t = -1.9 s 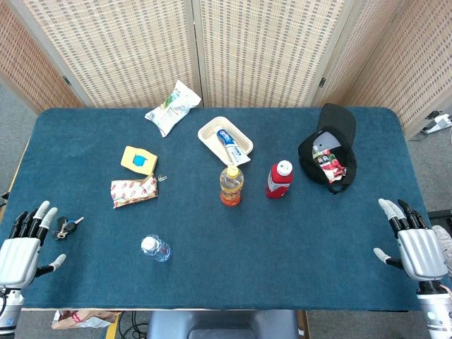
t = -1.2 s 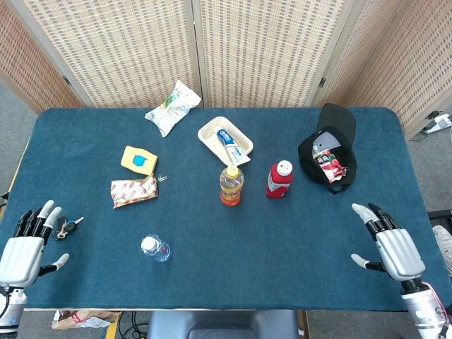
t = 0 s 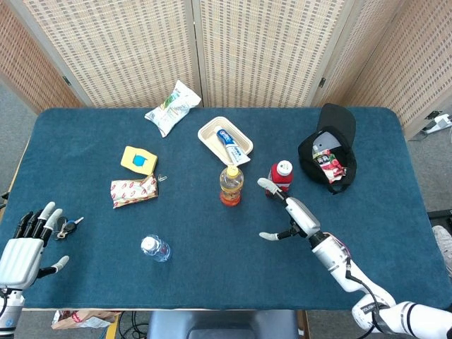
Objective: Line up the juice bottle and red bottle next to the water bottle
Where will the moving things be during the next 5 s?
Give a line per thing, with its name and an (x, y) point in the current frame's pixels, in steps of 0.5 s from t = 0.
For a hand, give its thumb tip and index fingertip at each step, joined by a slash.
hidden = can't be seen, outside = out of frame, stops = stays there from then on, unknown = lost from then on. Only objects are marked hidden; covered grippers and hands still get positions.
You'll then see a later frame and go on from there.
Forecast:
orange juice bottle with yellow cap: (231, 186) (231, 186) (231, 186) (231, 187) (230, 188) (228, 191) (218, 216) (206, 238) (200, 245) (203, 246) (203, 246)
right robot hand: (260, 234)/(258, 181) (251, 218)/(253, 168) (237, 207)/(238, 157) (227, 202)/(230, 159) (223, 196)/(220, 171) (221, 199)/(217, 176) (213, 224)/(205, 203) (203, 248)/(191, 228) (197, 258)/(184, 237) (202, 258)/(179, 213) (227, 235)/(210, 184)

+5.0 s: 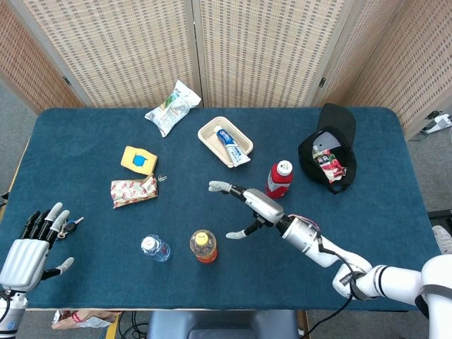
red bottle with white cap: (279, 180) (279, 180) (279, 180) (279, 180) (279, 180) (279, 180) (275, 184) (265, 197) (253, 229) (252, 242) (251, 245)
right robot hand: (227, 235)/(210, 184) (254, 210)/(249, 157) (276, 189)/(282, 138) (280, 191)/(287, 143) (274, 191)/(282, 147) (271, 192)/(276, 152) (269, 187)/(268, 162) (260, 202)/(254, 180) (248, 237)/(238, 216) (247, 252)/(235, 231) (247, 256)/(233, 235)

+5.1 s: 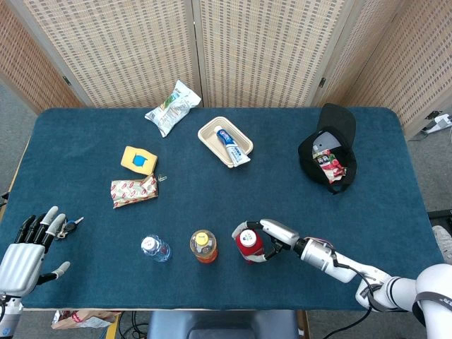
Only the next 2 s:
left robot hand: (69, 263)/(64, 215) (70, 262)/(66, 214) (71, 260)/(67, 212) (73, 256)/(68, 209) (75, 254)/(71, 208)
right robot hand: (246, 257)/(233, 236) (253, 267)/(231, 220) (267, 251)/(249, 200) (306, 223)/(298, 187) (357, 227)/(358, 190)

